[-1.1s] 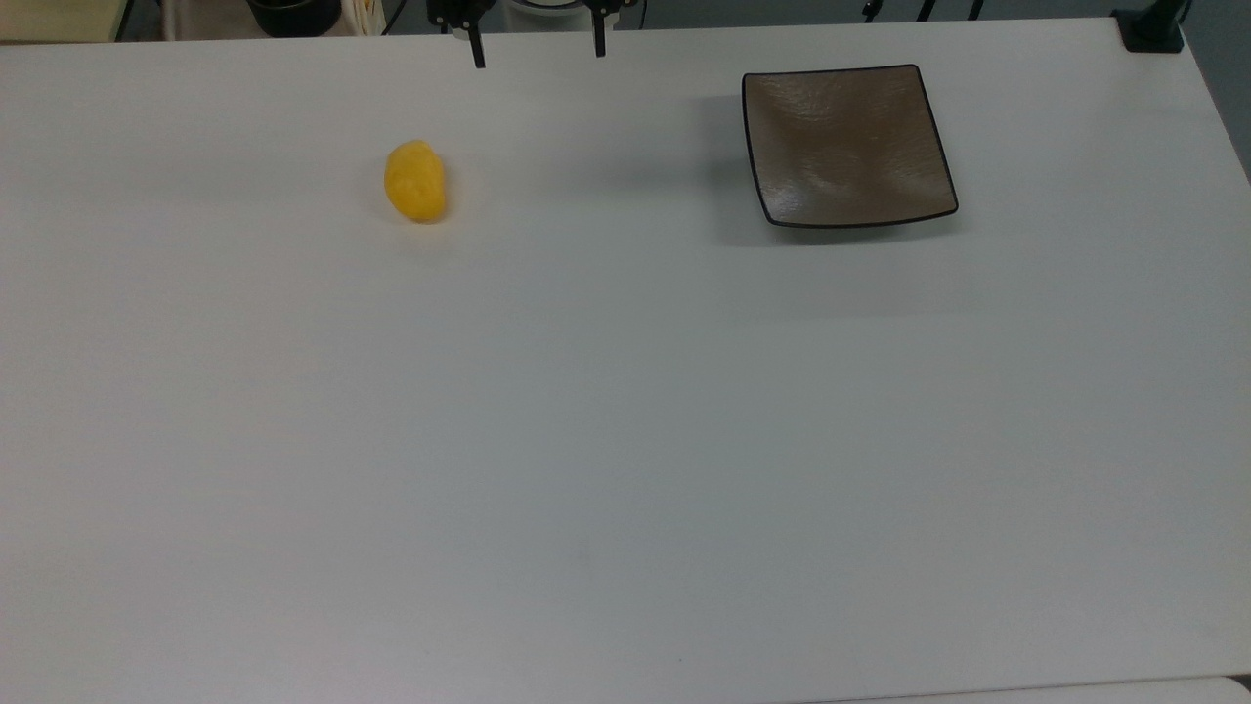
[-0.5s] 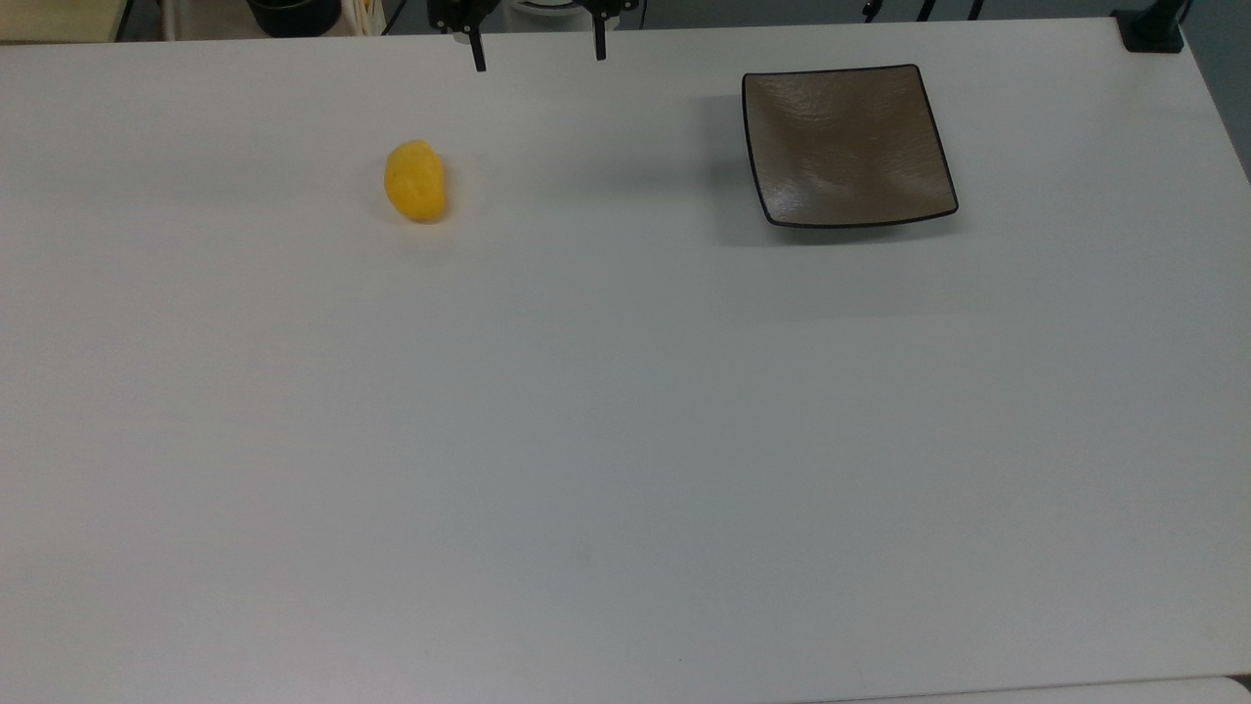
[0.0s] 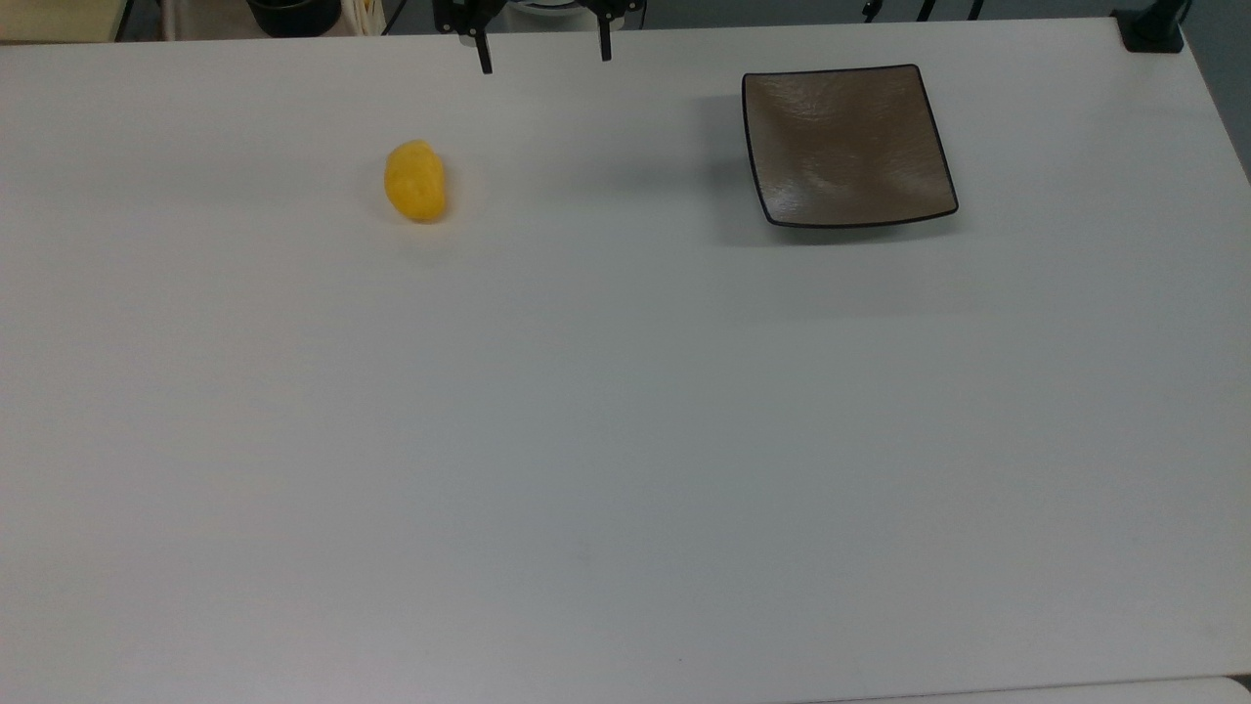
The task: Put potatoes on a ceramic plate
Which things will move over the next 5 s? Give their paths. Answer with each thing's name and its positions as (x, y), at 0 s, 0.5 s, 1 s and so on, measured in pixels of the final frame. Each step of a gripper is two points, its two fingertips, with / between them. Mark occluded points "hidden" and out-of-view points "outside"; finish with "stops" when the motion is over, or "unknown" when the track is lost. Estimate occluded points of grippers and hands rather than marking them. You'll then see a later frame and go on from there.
yellow potato: (414, 182) (414, 182) (414, 182) (414, 182) (414, 182) (414, 182) (411, 182) (406, 182) (405, 180) (412, 142) (484, 40)
black two-finger gripper: (487, 72)/(606, 59) (491, 43)/(604, 22) outside (405, 41)/(504, 33) (377, 95)/(474, 93) (356, 149)/(449, 149) (359, 174)/(441, 173) (369, 190)/(437, 186) (371, 192)/(436, 188) (377, 156)/(447, 148) (444, 59)/(523, 44)

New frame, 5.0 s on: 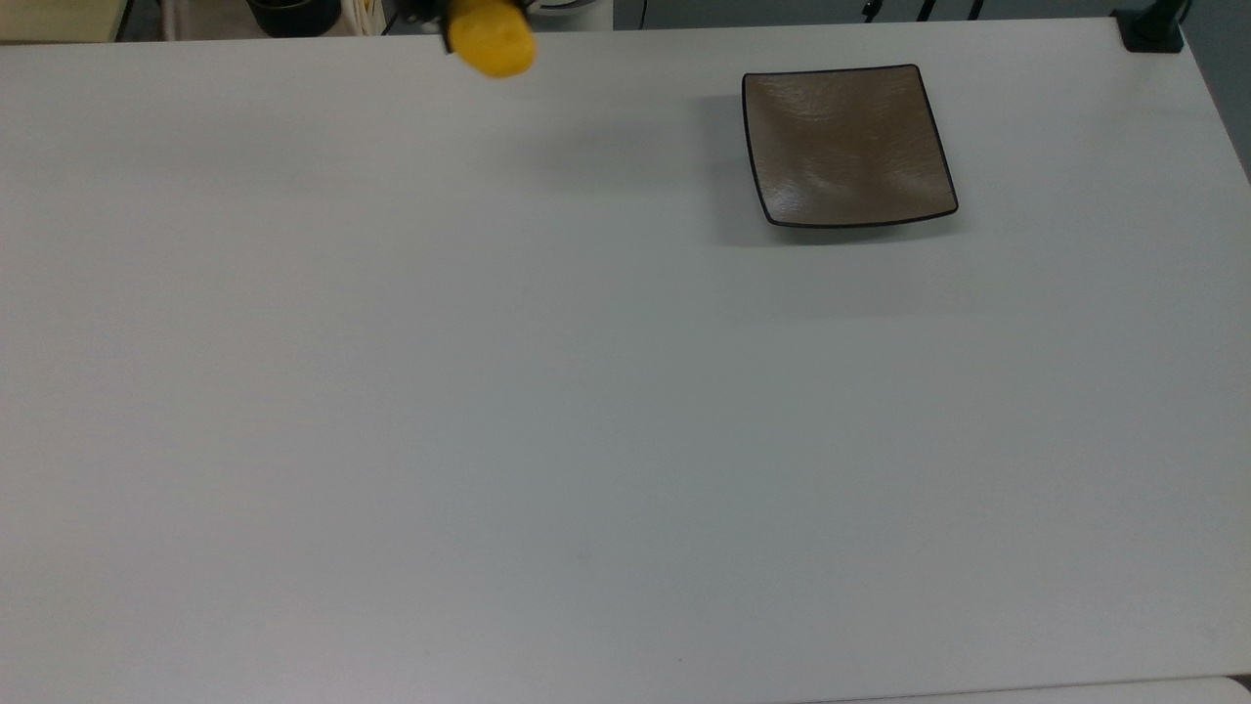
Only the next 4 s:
yellow potato: (491, 31) (706, 20) (837, 69) (888, 129) (868, 161) (862, 155) stops
black two-finger gripper: (450, 51)/(530, 35) (662, 33)/(746, 29) (793, 80)/(868, 80) (847, 137)/(914, 138) (829, 166)/(894, 165) (821, 162)/(893, 161) (810, 135)/(896, 138) (790, 74)/(887, 82) outside

